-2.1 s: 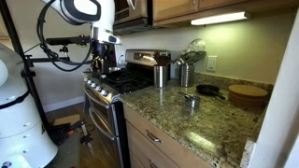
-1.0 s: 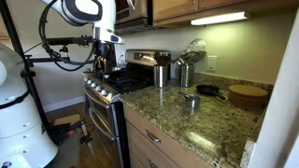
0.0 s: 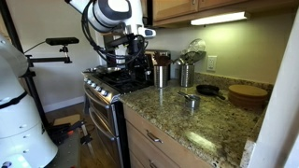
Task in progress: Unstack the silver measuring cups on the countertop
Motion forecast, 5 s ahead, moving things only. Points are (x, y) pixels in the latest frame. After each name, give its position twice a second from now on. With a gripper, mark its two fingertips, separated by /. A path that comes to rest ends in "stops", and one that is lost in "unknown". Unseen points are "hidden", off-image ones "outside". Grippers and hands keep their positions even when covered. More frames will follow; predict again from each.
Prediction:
gripper: (147, 80)/(134, 80) (162, 77)/(147, 79) (162, 80)/(148, 81) (166, 84)/(152, 84) (174, 86)/(160, 87) (185, 90)/(170, 91) (192, 97)/(176, 98) (195, 96)/(179, 98) (199, 96)/(183, 98) (200, 97)/(184, 99) (197, 102)/(186, 103)

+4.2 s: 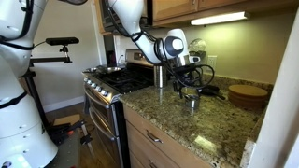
large silver measuring cup: (192, 101) (192, 102) (192, 102) (192, 102) (192, 101) (191, 101) (189, 100) (186, 101) (184, 101) stops
medium silver measuring cup: (191, 99) (191, 99) (191, 100) (191, 100) (191, 99) (190, 98) (188, 98) (185, 98) (183, 99) stops
small silver measuring cup: (190, 98) (190, 98) (191, 98) (191, 98) (190, 98) (189, 97) (188, 97) (185, 97) (183, 98) stops
gripper: (199, 96)/(183, 98) (199, 99)/(184, 101) (196, 103)/(187, 104) (193, 104)/(192, 104) (194, 104)/(193, 104) (194, 101)/(193, 101) (183, 100)/(182, 100) (181, 101)/(180, 101) (181, 97)/(180, 97) (181, 96)/(180, 96) (182, 94)/(181, 94)

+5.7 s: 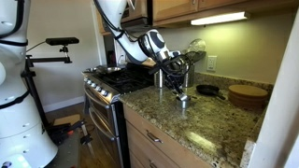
gripper: (182, 93)/(181, 93) (182, 91)/(181, 92) (182, 91)/(181, 91) (183, 91)/(182, 91) (184, 90)/(183, 91) (185, 88)/(184, 88) (185, 87)/(183, 88) (183, 88)/(175, 91) (178, 89)/(170, 90) (172, 90)/(168, 89) (170, 92)/(169, 89)

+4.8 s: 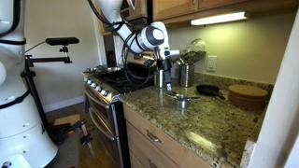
gripper: (170, 91)/(169, 88) (169, 95)/(170, 92) (169, 99)/(172, 95) (171, 102)/(173, 99) (172, 101)/(172, 101) (172, 102)/(172, 101) (172, 102)/(173, 100) (173, 101)/(176, 98) stops

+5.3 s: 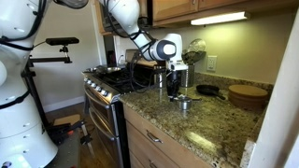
medium silver measuring cup: (184, 101) (185, 102) (184, 102) (184, 100) (184, 98) (184, 96) (178, 93) (173, 91) (169, 94) (166, 96) (164, 97)
small silver measuring cup: (184, 99) (185, 101) (184, 101) (184, 99) (184, 97) (184, 95) (178, 92) (173, 90) (169, 92) (166, 95) (164, 96)
gripper: (173, 101)/(176, 99) (173, 101)/(175, 100) (173, 101)/(175, 100) (174, 99)/(176, 97) (174, 96)/(176, 95) (174, 93)/(175, 91) (170, 90)/(171, 89) (164, 88)/(165, 87) (160, 89)/(160, 88) (158, 93)/(158, 92) (157, 95)/(157, 94)

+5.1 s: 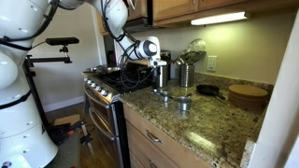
gripper: (157, 95)/(157, 94) (157, 94)/(158, 92) (162, 93)/(161, 91) (171, 95)/(163, 93) (176, 95)/(162, 95) (176, 94)/(161, 95) (173, 95)/(158, 95) (171, 97)/(157, 97) (170, 99)/(160, 99) (169, 100)/(163, 100) (169, 100)/(165, 100)

